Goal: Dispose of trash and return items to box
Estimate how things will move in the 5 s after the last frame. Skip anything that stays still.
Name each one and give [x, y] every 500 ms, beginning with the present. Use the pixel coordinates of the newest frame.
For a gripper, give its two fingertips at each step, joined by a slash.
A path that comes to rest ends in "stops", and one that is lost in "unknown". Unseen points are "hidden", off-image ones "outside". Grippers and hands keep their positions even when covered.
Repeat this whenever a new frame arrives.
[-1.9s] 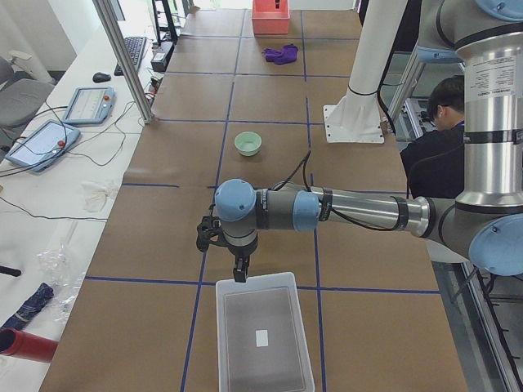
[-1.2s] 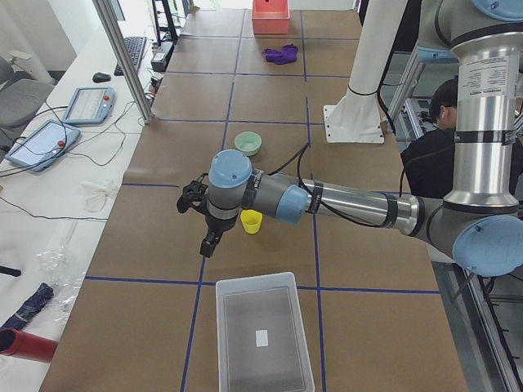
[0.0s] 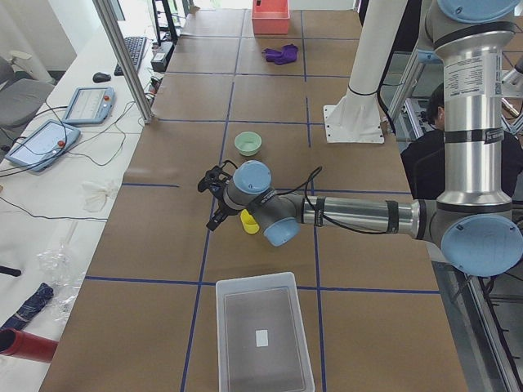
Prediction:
yellow cup: [252, 221] [252, 221] [252, 221] [256, 217] [260, 214] [262, 228] [260, 261] [258, 288] [262, 293] [266, 297] [268, 299]
robot's left gripper: [210, 224]/[228, 204] [229, 230]/[237, 213] [240, 228]/[245, 215] [246, 228]/[247, 225] [251, 217]/[251, 217] [255, 225]/[255, 224] [247, 263]/[248, 263] [246, 293]/[247, 292] [251, 305]/[251, 304] [259, 298]/[260, 297] [256, 300]/[266, 291]

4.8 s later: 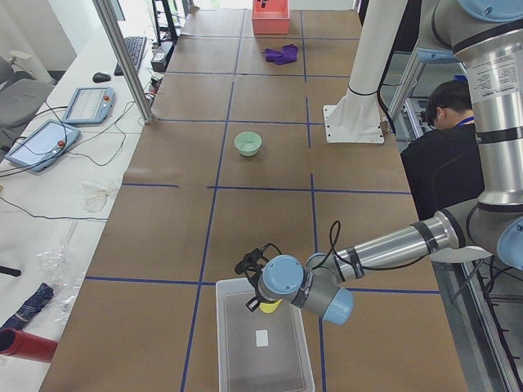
purple cloth: [281, 55] [281, 55] [281, 55] [281, 55] [281, 55] [282, 56] [282, 56] [280, 44] [278, 26] [275, 8] [275, 13]
robot's left gripper: [261, 297]/[262, 296] [247, 296]/[266, 280] [233, 277]/[255, 260] [229, 270]/[252, 252] [227, 267]/[250, 250] [226, 266]/[249, 249] [225, 265]/[248, 249] [225, 265]/[248, 249] [225, 265]/[248, 248] [225, 264]/[248, 247] [224, 261]/[247, 244]
robot's right gripper: [264, 10]/[260, 4] [263, 11]/[259, 5] [265, 27]/[259, 22] [277, 51]/[271, 44] [282, 58]/[276, 52] [283, 61]/[278, 55] [280, 58]/[279, 58] [274, 46]/[274, 46] [270, 15]/[270, 15] outside outside

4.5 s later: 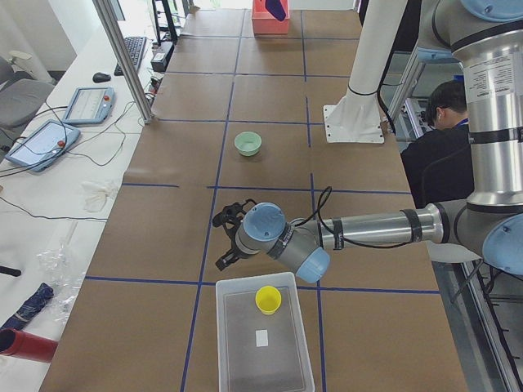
purple cloth: [275, 8] [275, 13] [275, 17] stops
robot's left gripper: [225, 264]/[248, 247] [224, 261]/[247, 244] [223, 259]/[246, 242] [221, 242]/[241, 223] [230, 209]/[243, 189] [244, 178]/[249, 162] [255, 158]/[254, 145] [254, 155]/[252, 148] [254, 157]/[253, 152] [254, 151]/[254, 150] [245, 142]/[245, 141]
robot's right gripper: outside outside outside outside [267, 0]/outside stops

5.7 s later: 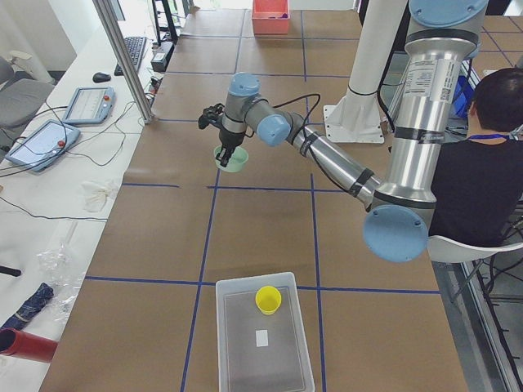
light green bowl: [231, 158] [235, 221] [239, 284] [251, 313] [264, 334] [265, 340] [264, 345] stops
robot's left gripper: [220, 175]/[221, 175] [208, 238]/[209, 238] [220, 295]/[221, 295] [240, 330]/[241, 329] [253, 347]/[253, 347] [257, 350]/[258, 348] [240, 339]/[256, 321] [223, 282]/[239, 257] [237, 282]/[245, 254] [255, 289]/[261, 260] [257, 287]/[264, 257]
robot's right gripper: [269, 2]/outside [269, 2]/outside [268, 2]/outside [268, 2]/outside [268, 2]/outside [268, 2]/outside [268, 2]/outside [267, 3]/outside [271, 6]/[267, 0] [277, 8]/[274, 2] [278, 7]/[275, 1]

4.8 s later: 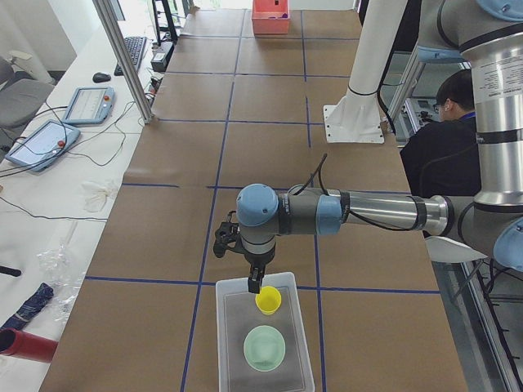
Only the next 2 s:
robot's left gripper: [257, 287]/[264, 258] [258, 290]/[265, 260] [259, 292]/[265, 261] [261, 296]/[266, 265] [262, 297]/[266, 266]

